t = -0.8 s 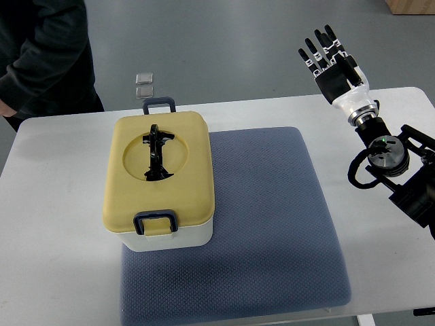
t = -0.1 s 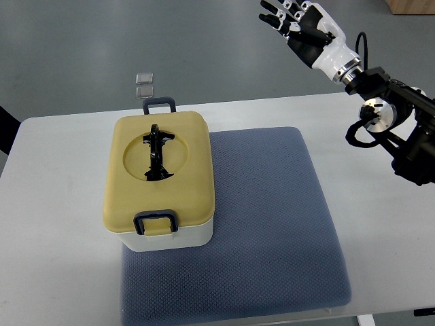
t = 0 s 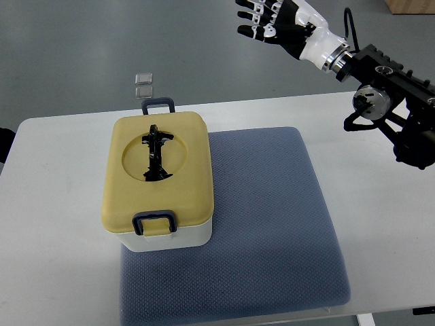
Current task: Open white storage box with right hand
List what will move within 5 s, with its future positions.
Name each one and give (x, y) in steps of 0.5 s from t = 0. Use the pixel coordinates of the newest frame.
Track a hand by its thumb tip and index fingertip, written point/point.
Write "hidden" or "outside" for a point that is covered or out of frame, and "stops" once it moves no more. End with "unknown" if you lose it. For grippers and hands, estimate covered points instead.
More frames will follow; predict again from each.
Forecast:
yellow lid with black handle: (159, 170) (159, 170) (159, 170) (159, 170) (158, 159) (210, 120) (327, 126) (292, 172) (276, 191) stops
white and black robot hand: (307, 30)/(239, 1) (174, 127)/(112, 83) (173, 139)/(114, 107) (172, 150)/(115, 131) (164, 129)/(138, 130) (220, 89)/(198, 91) (331, 101)/(311, 100) (305, 148)/(285, 151) (286, 168)/(257, 165) (309, 170)/(261, 148) (295, 110)/(247, 64)

